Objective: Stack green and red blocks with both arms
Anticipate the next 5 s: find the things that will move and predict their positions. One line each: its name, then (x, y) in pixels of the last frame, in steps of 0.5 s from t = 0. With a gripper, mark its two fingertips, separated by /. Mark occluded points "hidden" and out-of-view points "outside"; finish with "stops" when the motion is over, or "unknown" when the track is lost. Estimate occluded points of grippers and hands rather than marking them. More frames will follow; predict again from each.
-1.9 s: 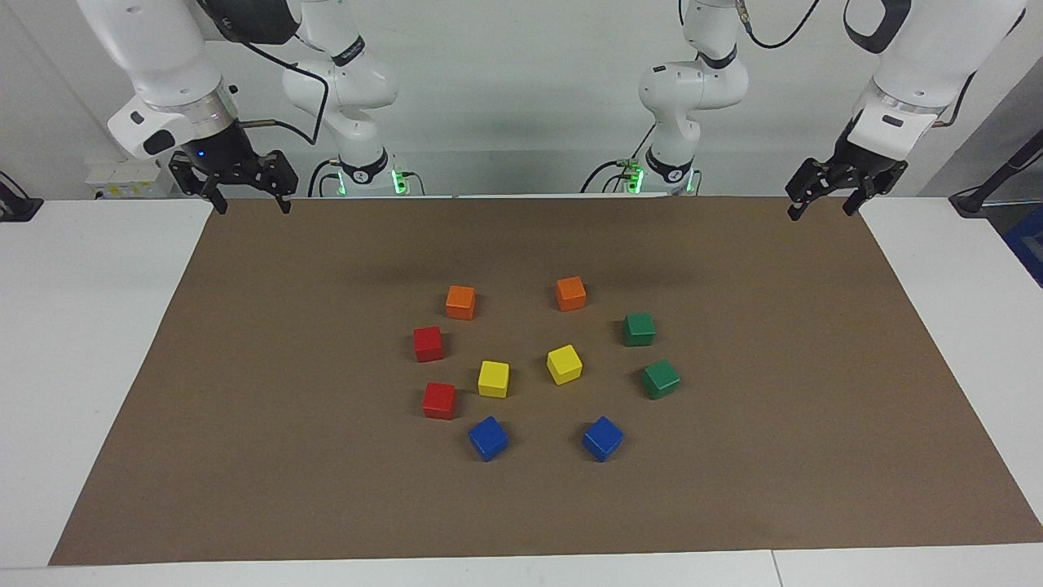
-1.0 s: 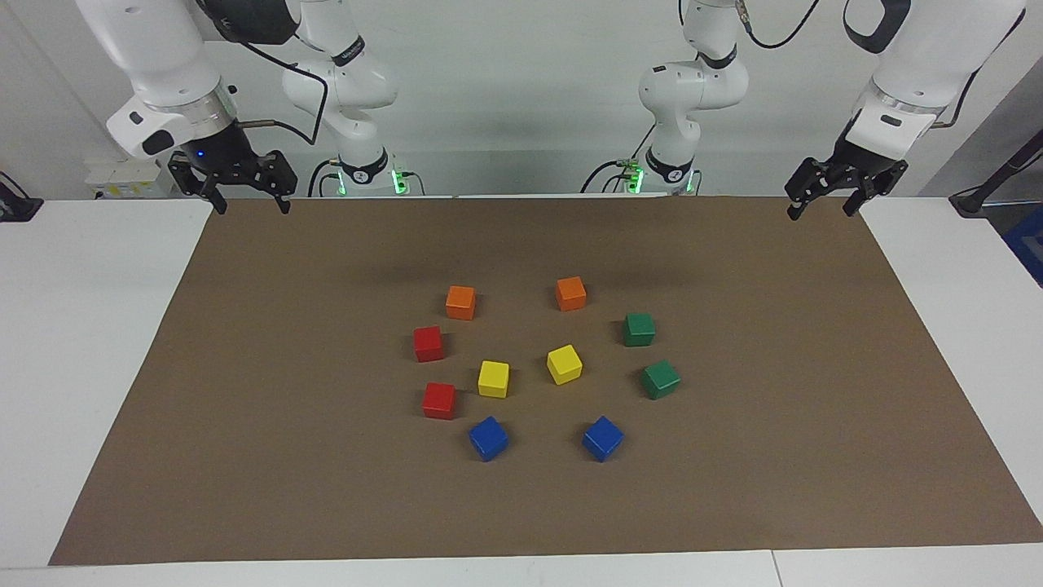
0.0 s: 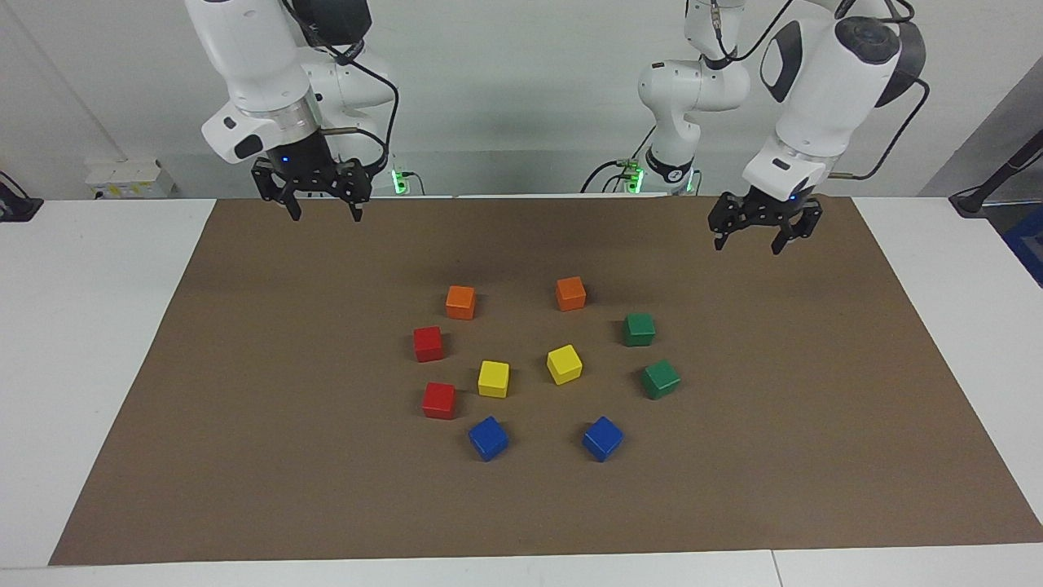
red cube: (429, 344) (429, 344) (429, 344) (429, 344) (429, 344) (429, 344) (429, 344) (429, 344) (429, 344) (426, 346) (396, 341)
green cube: (639, 329) (639, 329) (639, 329) (639, 329) (639, 329) (639, 329) (637, 329) (642, 330) (673, 326) (791, 312) (826, 308)
robot's left gripper: (725, 244)/(778, 247) (679, 289)/(727, 294) (650, 320)/(695, 321) (633, 332)/(676, 331) (626, 336)/(669, 335) (622, 337)/(664, 336) (621, 341)/(655, 340) (623, 342)/(647, 341) (673, 334)/(698, 332) (777, 320)/(803, 320) (807, 317)/(832, 318)
robot's right gripper: (295, 216)/(352, 216) (358, 248)/(411, 247) (384, 283)/(434, 282) (390, 298)/(438, 297) (399, 304)/(447, 302) (402, 311)/(449, 309) (404, 319)/(450, 317) (403, 335)/(448, 330) (404, 342)/(448, 338) (414, 346)/(441, 344) (380, 341)/(408, 338)

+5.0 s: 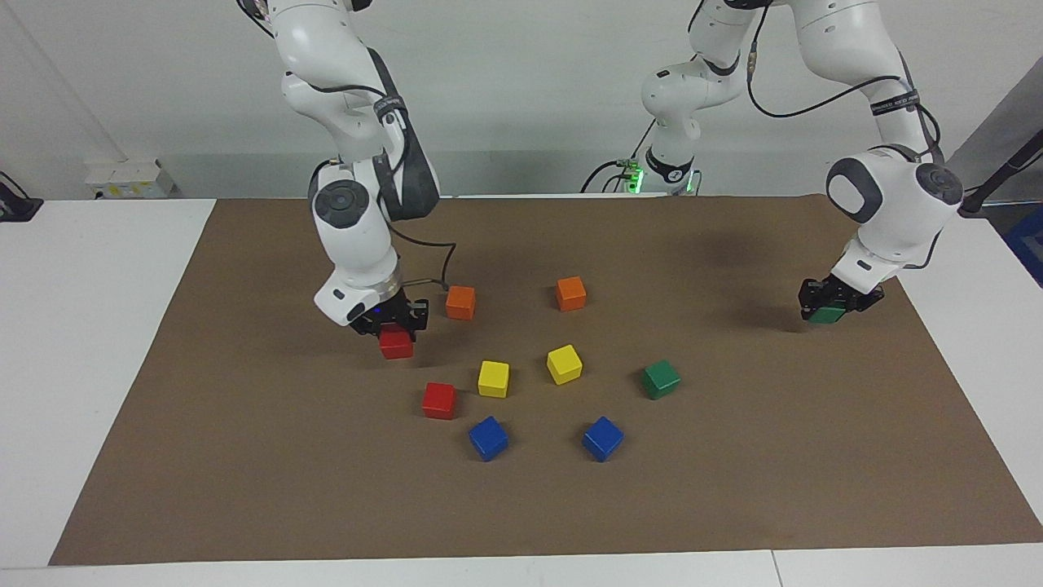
red cube: (396, 341) (296, 347) (255, 351) (255, 355) (268, 362) (277, 369) stops
green cube: (826, 308) (811, 313) (805, 316) (805, 316) (805, 316) hidden hidden (805, 316) stops
robot's left gripper: (806, 317)/(832, 318) (795, 321)/(819, 322) (792, 325)/(816, 327) (791, 326)/(816, 327) (804, 322)/(847, 324) (787, 328)/(836, 331) (699, 353)/(744, 343) (663, 390)/(702, 374) (653, 397)/(691, 381) (647, 397)/(683, 379) (644, 390)/(667, 379)
robot's right gripper: (379, 341)/(407, 338) (293, 348)/(323, 342) (237, 352)/(267, 346) (244, 356)/(273, 351) (264, 359)/(292, 354) (267, 370)/(294, 365) (268, 372)/(296, 367) (270, 373)/(297, 368) (263, 376)/(300, 371) (246, 355)/(296, 347) (299, 300)/(356, 298)

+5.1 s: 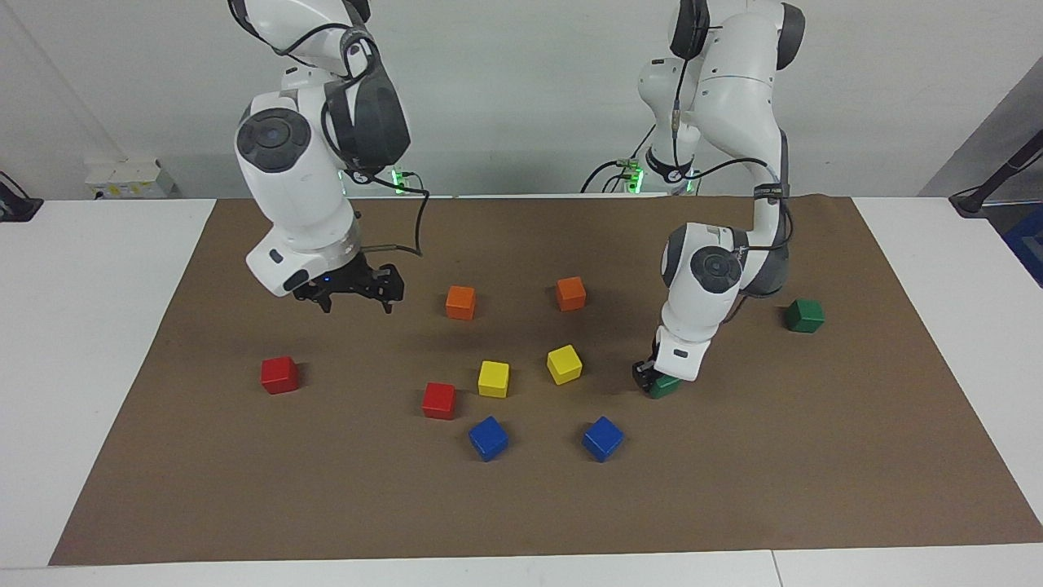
red cube: (438, 401) (438, 401) (438, 401) (438, 401) (438, 401) (438, 401) (438, 401) (413, 381) (285, 333) (250, 324) (257, 337)
green cube: (662, 378) (666, 380) (784, 332) (840, 306) (831, 304) (823, 302) stops
robot's left gripper: (647, 388)/(668, 378) (663, 385)/(685, 375) (785, 324)/(812, 321) (833, 304)/(860, 307) (812, 304)/(839, 307) (805, 303)/(830, 305) (802, 304)/(826, 306) (800, 306)/(824, 309) (798, 306)/(828, 308) (802, 303)/(846, 307) (843, 291)/(895, 295)
robot's right gripper: (327, 306)/(383, 307) (372, 352)/(426, 355) (385, 376)/(438, 382) (398, 392)/(448, 399) (405, 400)/(454, 406) (420, 401)/(467, 406) (417, 400)/(458, 405) (406, 383)/(435, 386) (243, 330)/(276, 328) (243, 326)/(273, 324) (248, 341)/(278, 338)

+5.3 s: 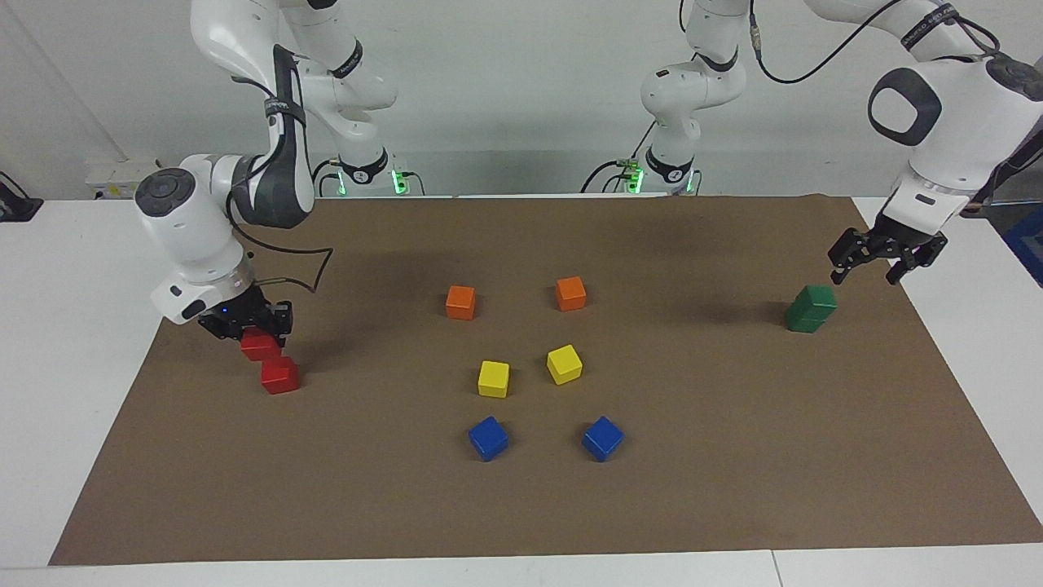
red cube: (261, 344) (259, 350) (262, 355) stops
robot's left gripper: (841, 280)/(893, 281) (829, 242)/(879, 238) (825, 212)/(874, 208) (800, 202)/(852, 199) (796, 201)/(848, 198) (799, 199)/(852, 196) stops
robot's right gripper: (250, 346)/(280, 344) (249, 353)/(279, 351) (252, 359)/(281, 356) (253, 361)/(283, 359) (255, 361)/(284, 359) (258, 364)/(288, 359) stops

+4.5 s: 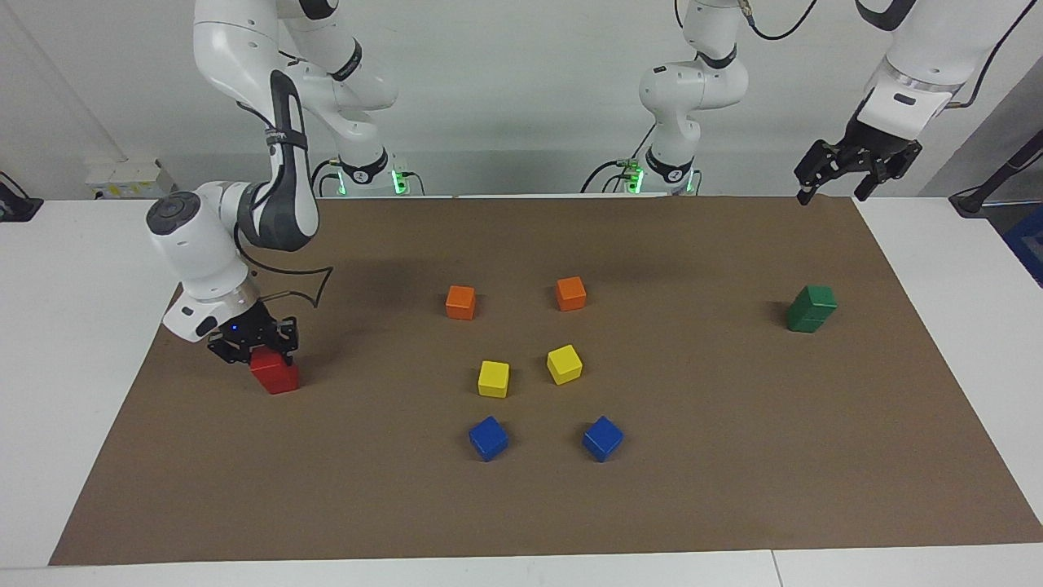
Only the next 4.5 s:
robot's right gripper: (259, 370)/(288, 364) (256, 370)/(285, 364) (256, 370)/(285, 364) (244, 368)/(294, 359) (239, 326)/(290, 316) (251, 238)/(303, 232) (255, 198)/(311, 195) (234, 208)/(294, 206) stops

